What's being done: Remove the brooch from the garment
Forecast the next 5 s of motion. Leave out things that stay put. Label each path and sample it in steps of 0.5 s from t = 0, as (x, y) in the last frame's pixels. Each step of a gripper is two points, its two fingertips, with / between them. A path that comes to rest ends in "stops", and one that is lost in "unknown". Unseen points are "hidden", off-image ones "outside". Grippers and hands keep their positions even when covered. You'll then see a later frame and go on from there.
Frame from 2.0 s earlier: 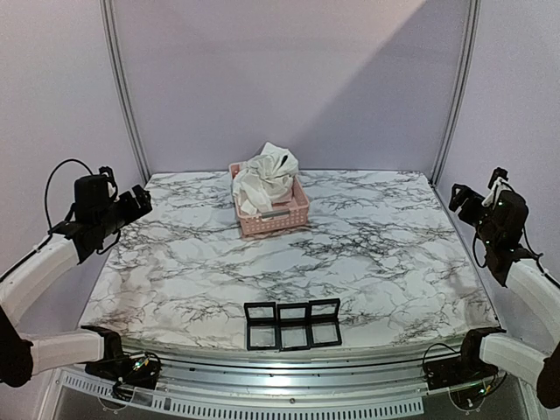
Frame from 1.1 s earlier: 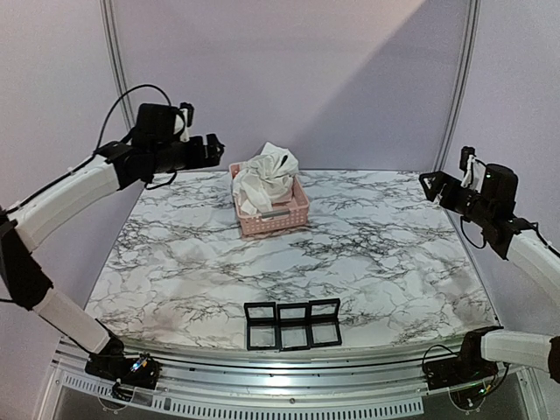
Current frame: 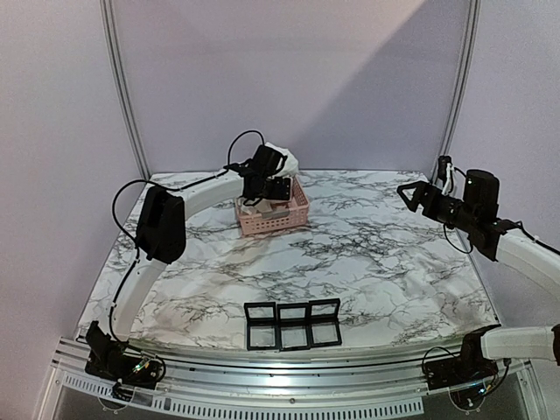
white button-up shirt: (264, 178) (264, 178) (265, 173) (243, 148) (222, 146) (218, 148) (212, 145) (203, 150) (217, 153) (244, 157) (283, 205)
robot's left gripper: (257, 190)/(285, 191) (270, 191)/(274, 191) (276, 145)/(276, 145) (190, 33)/(191, 33) (123, 56)/(124, 56) (127, 59)/(128, 59) (140, 36)/(140, 36) (133, 35)/(132, 35) (141, 65)/(141, 65) (140, 93)/(140, 93) (202, 148)/(204, 147)
robot's right gripper: (398, 189)/(419, 198) (397, 189)/(417, 198) (399, 186)/(419, 196) (395, 187)/(414, 194) (328, 183)/(347, 182) (261, 182)/(280, 170) (234, 195)/(252, 176) (221, 177)/(243, 156) (226, 186)/(226, 186) (279, 70)/(279, 69) (351, 142)/(351, 142)

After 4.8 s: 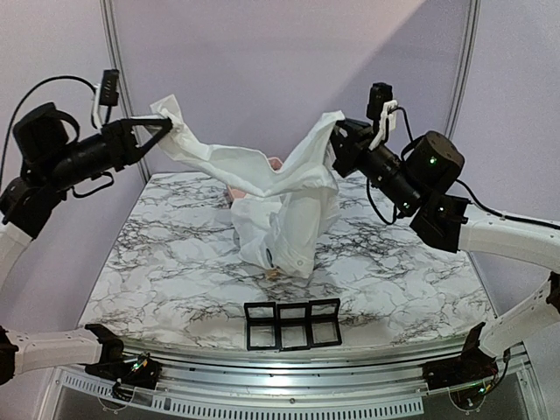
white button-up shirt: (275, 192) (301, 229) (303, 231) (305, 232) (310, 233) (316, 233) (323, 233) (329, 234) (336, 234) (342, 234) (349, 234)
pink plastic basket: (264, 193) (263, 192) (263, 192) (263, 192) (257, 191) (247, 191) (237, 190) (226, 190) (216, 189) (206, 188) (196, 188)
robot's left gripper: (173, 123)/(173, 123) (248, 175)/(249, 174) (325, 184)/(350, 194) (247, 188)/(276, 194) (230, 207)/(255, 199) (229, 199)/(254, 190) (223, 192)/(243, 185) (231, 197)/(237, 195) (221, 193)/(222, 193) (171, 184)/(172, 183) (158, 178)/(159, 178)
robot's right gripper: (325, 117)/(325, 116) (379, 185)/(379, 185) (388, 212)/(409, 220) (396, 192)/(425, 202) (368, 206)/(396, 214) (345, 236)/(371, 242) (304, 252)/(331, 245) (325, 259)/(328, 258) (361, 240)/(362, 240) (387, 225)/(388, 226) (409, 216)/(410, 217)

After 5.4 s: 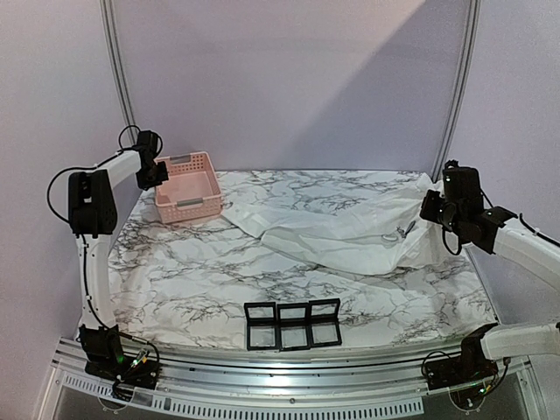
white button-up shirt: (354, 234) (354, 231) (335, 234) (332, 244) (331, 248) (332, 248) (335, 249) (339, 250) stops
robot's left gripper: (155, 182)/(156, 182) (138, 191)/(163, 183) (153, 171)/(182, 158) (220, 221)/(248, 216) (273, 227)/(302, 230) (297, 230)/(325, 237) (304, 230)/(331, 238) (311, 224)/(338, 232) (299, 238)/(327, 245) (283, 232)/(312, 235) (285, 243)/(305, 241)
robot's right gripper: (431, 201)/(432, 201) (393, 195)/(393, 195) (321, 197)/(329, 194) (323, 222)/(351, 217) (370, 240)/(402, 242) (377, 235)/(396, 241) (394, 242)/(394, 242) (404, 250)/(415, 258) (390, 224)/(412, 229) (360, 231)/(386, 228) (345, 237)/(365, 234)

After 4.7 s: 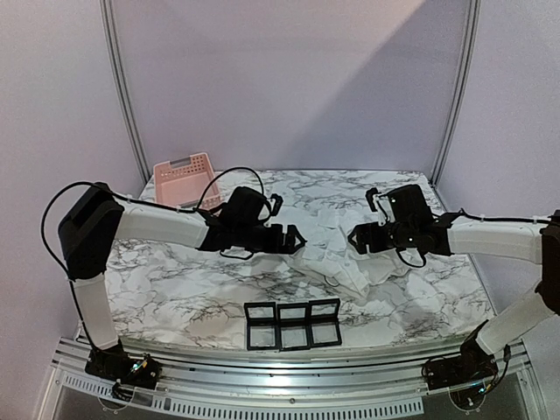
white button-up shirt: (339, 250) (339, 250) (329, 212) (306, 136) (301, 194) (307, 236) (313, 235) (319, 234) stops
round green and orange brooch: hidden hidden hidden (233, 131) (236, 177) (275, 220) (275, 219) (275, 218) (275, 218) hidden (285, 227)
robot's left gripper: (276, 243)/(304, 243) (292, 248)/(306, 246) (298, 210)/(299, 210) (219, 37)/(220, 37) (244, 102)/(245, 102) (268, 152)/(293, 157) (238, 187)/(266, 189) (243, 241)/(270, 244) (252, 246)/(269, 248) (284, 263)/(284, 263) (279, 250)/(301, 258)
robot's right gripper: (349, 238)/(375, 233) (354, 235)/(362, 234) (390, 177)/(390, 177) (456, 107)/(457, 107) (428, 159)/(429, 159) (407, 185)/(426, 189) (388, 195)/(417, 204) (372, 259)/(393, 271) (364, 268)/(374, 273) (382, 256)/(382, 256) (414, 248)/(416, 249)

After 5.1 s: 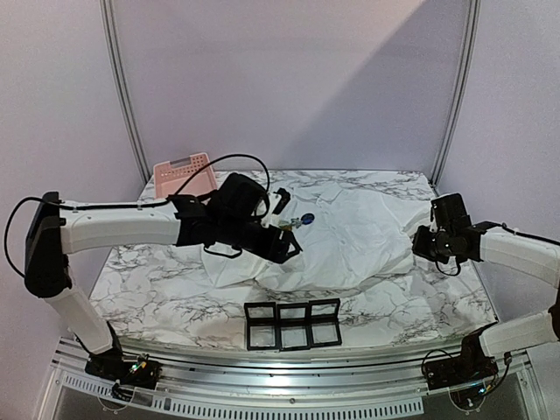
white button-up shirt: (319, 237) (319, 237) (319, 237) (320, 237) (322, 238) (323, 243) (325, 248) stops
round green and orange brooch: (285, 227) (285, 227) (285, 227) (284, 227) (277, 235) (286, 243) (303, 254) (304, 255) (304, 255) (307, 257) (308, 258)
robot's left gripper: (274, 241)/(298, 250) (242, 238)/(273, 245) (248, 237)/(270, 242) (244, 247)/(245, 248) (228, 246)/(228, 246) (238, 260)/(238, 260) (219, 269)/(237, 267) (245, 224)/(267, 223) (254, 249)/(275, 245) (264, 262)/(278, 259) (277, 259)/(277, 259)
robot's right gripper: (414, 245)/(419, 247) (390, 229)/(416, 235) (316, 246)/(345, 240) (298, 264)/(314, 257) (334, 267)/(334, 267) (354, 248)/(354, 248) (367, 256)/(386, 253) (338, 221)/(365, 215) (324, 244)/(347, 238) (330, 276)/(346, 273) (319, 246)/(341, 242)

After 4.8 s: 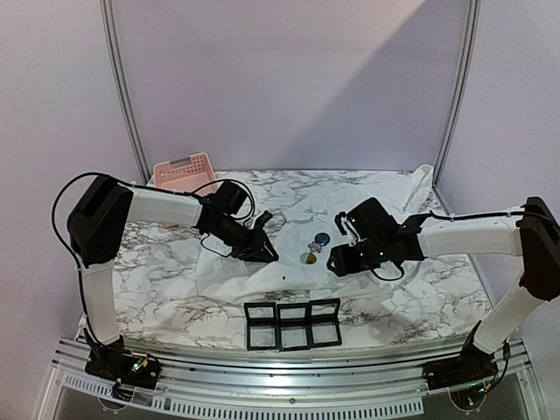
round green and orange brooch: (308, 258) hidden hidden hidden hidden hidden hidden hidden hidden (304, 271) hidden
robot's left gripper: (274, 261)/(278, 259) (273, 260)/(273, 260) (266, 262)/(273, 261) (268, 264)/(282, 260) (275, 271)/(275, 271) (275, 271)/(275, 271) (261, 260)/(273, 261) (263, 245)/(276, 247) (271, 247)/(283, 252) (274, 244)/(285, 250) (271, 241)/(283, 246)
robot's right gripper: (328, 265)/(347, 262) (307, 238)/(329, 233) (298, 252)/(321, 244) (297, 260)/(316, 252) (296, 262)/(315, 255) (297, 261)/(314, 255) (303, 259)/(317, 255) (301, 255)/(311, 254) (296, 252)/(302, 254) (302, 244)/(319, 238) (293, 271)/(313, 260)

